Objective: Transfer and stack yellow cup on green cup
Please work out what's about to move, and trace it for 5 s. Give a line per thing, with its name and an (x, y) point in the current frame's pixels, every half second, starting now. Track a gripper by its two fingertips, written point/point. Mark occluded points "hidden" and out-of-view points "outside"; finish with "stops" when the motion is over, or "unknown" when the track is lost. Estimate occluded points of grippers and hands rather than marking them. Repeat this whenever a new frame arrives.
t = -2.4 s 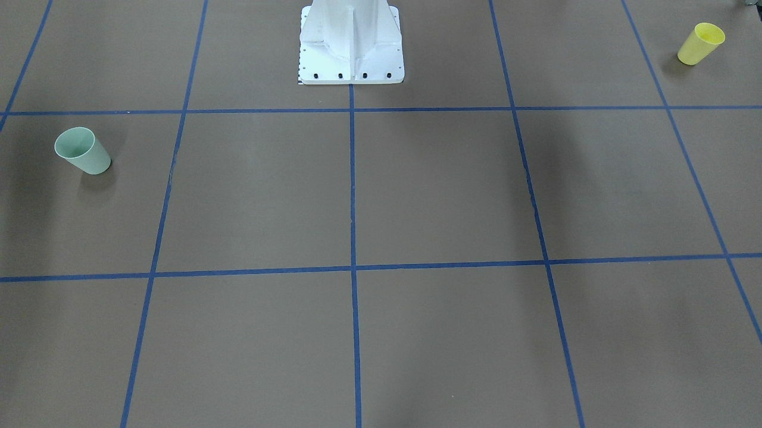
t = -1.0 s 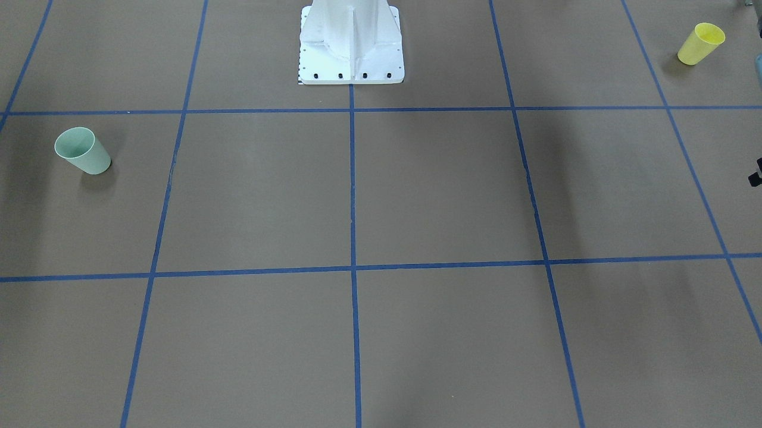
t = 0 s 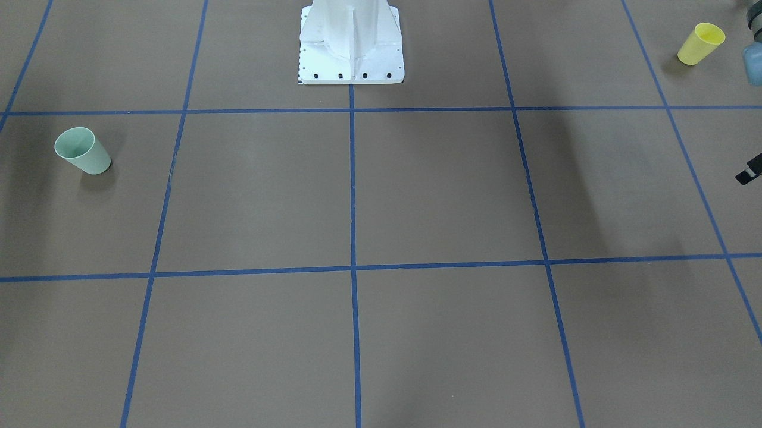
robot's left gripper: outside/(741, 181) (700, 170)/(682, 193) (696, 133)/(689, 165) (679, 95)/(687, 130) (681, 73)/(702, 101) (677, 59)/(702, 83) (677, 46)/(702, 68) (686, 41)/(712, 62) stops
robot's right gripper: outside outside outside outside outside outside outside outside outside outside (1, 211)/outside

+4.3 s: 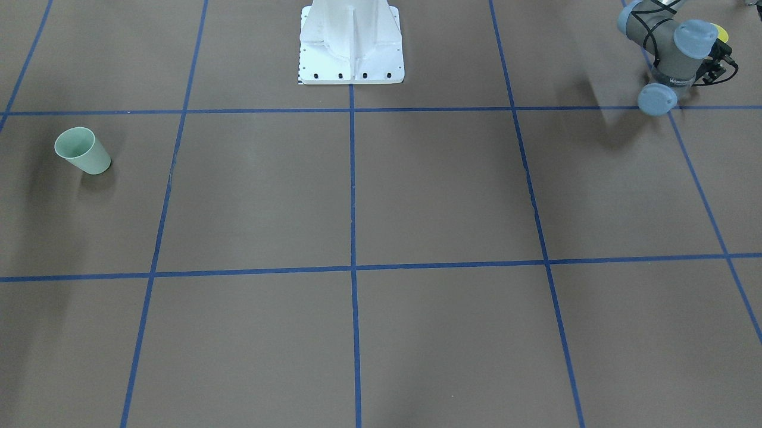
yellow cup: (704, 43) (704, 43) (705, 43) (708, 41) (715, 38) (736, 31) hidden hidden hidden hidden hidden
robot's left gripper: (690, 40)/(717, 60) (689, 39)/(716, 58) (687, 37)/(714, 56) (691, 36)/(715, 52) (703, 30)/(724, 44) (734, 22)/(753, 38) (751, 31)/outside (756, 53)/outside outside outside outside
robot's right gripper: outside outside (1, 211)/outside (2, 210)/outside (2, 210)/outside (1, 210)/outside (2, 212)/outside (6, 215)/outside (13, 215)/outside (23, 223)/outside (28, 238)/outside

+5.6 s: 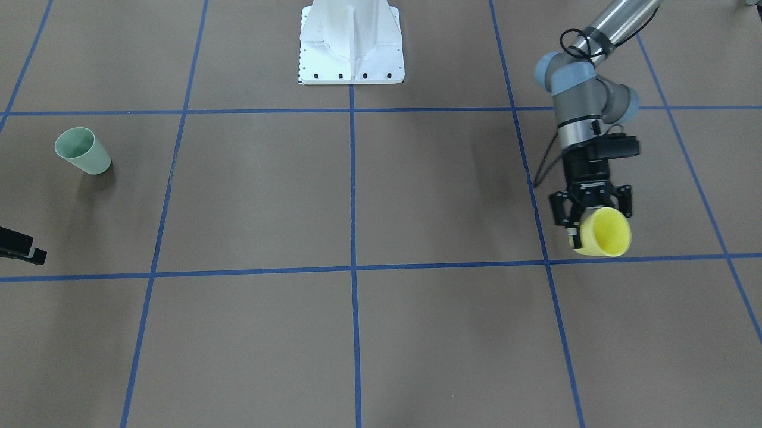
yellow cup: (601, 232) (482, 225) (393, 213) (354, 191) (340, 180) (335, 172) (330, 164) (328, 163) (326, 161) (324, 159) (320, 155)
robot's left gripper: (615, 245)/(581, 249) (474, 243)/(440, 233) (389, 231)/(363, 212) (350, 208)/(330, 186) (343, 198)/(325, 174) (337, 190)/(319, 165) (334, 187)/(316, 162) (333, 187)/(315, 162) (330, 185)/(312, 159) (328, 183)/(311, 157) (325, 181)/(307, 155)
robot's right gripper: (43, 260)/outside (91, 261)/(43, 272) (187, 230)/(140, 244) (252, 196)/(208, 213) (301, 180)/(258, 199) (316, 178)/(276, 196) (321, 170)/(286, 191) (322, 164)/(290, 184) (320, 163)/(294, 179) (316, 163)/(302, 172) (314, 164)/(304, 170)

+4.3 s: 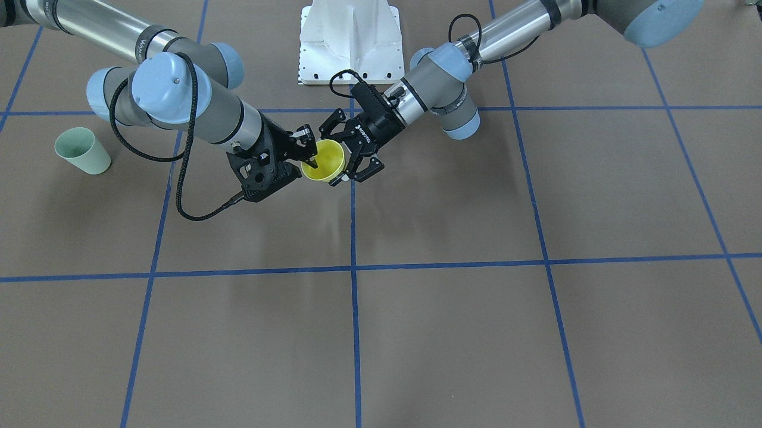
yellow cup: (325, 160) (321, 157) (317, 153) (288, 152) (198, 159) (116, 164) (97, 154) (78, 143) (62, 134) (60, 129) (67, 135)
robot's left gripper: (329, 183)/(311, 158) (326, 182)/(308, 156) (324, 181)/(305, 152) (324, 178)/(300, 142) (325, 178)/(300, 142) (333, 185)/(304, 153) (339, 190)/(308, 158) (345, 195)/(311, 164) stops
robot's right gripper: (316, 164)/(301, 173) (315, 163)/(303, 171) (310, 162)/(307, 164) (293, 160)/(291, 161) (235, 171)/(233, 172) (86, 164)/(85, 165) (27, 135)/(26, 135) (42, 134)/(40, 134) (43, 131)/(41, 131) (42, 125)/(40, 125) (46, 124)/(44, 124)

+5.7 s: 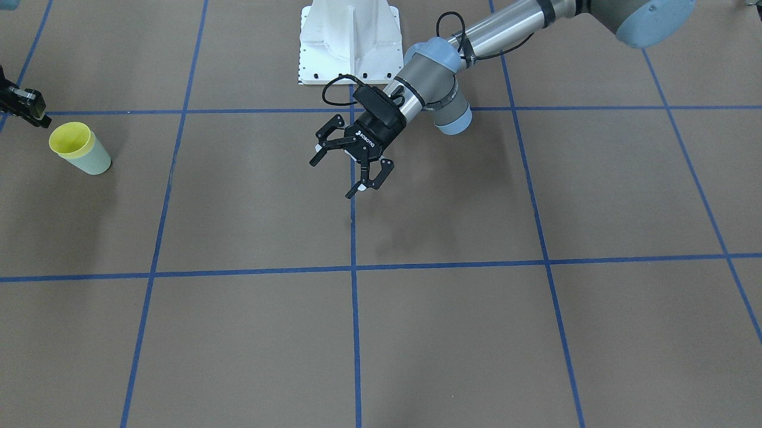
robot's left gripper: (346, 197)/(313, 167) (386, 241)/(346, 219) (476, 304)/(427, 296) (605, 333)/(550, 335) (706, 305)/(653, 297) outside outside outside outside outside outside
robot's right gripper: (46, 125)/(40, 124) (62, 134)/(31, 132) (72, 185)/(28, 183) (63, 233)/(17, 228) (17, 264)/outside outside outside outside outside outside outside

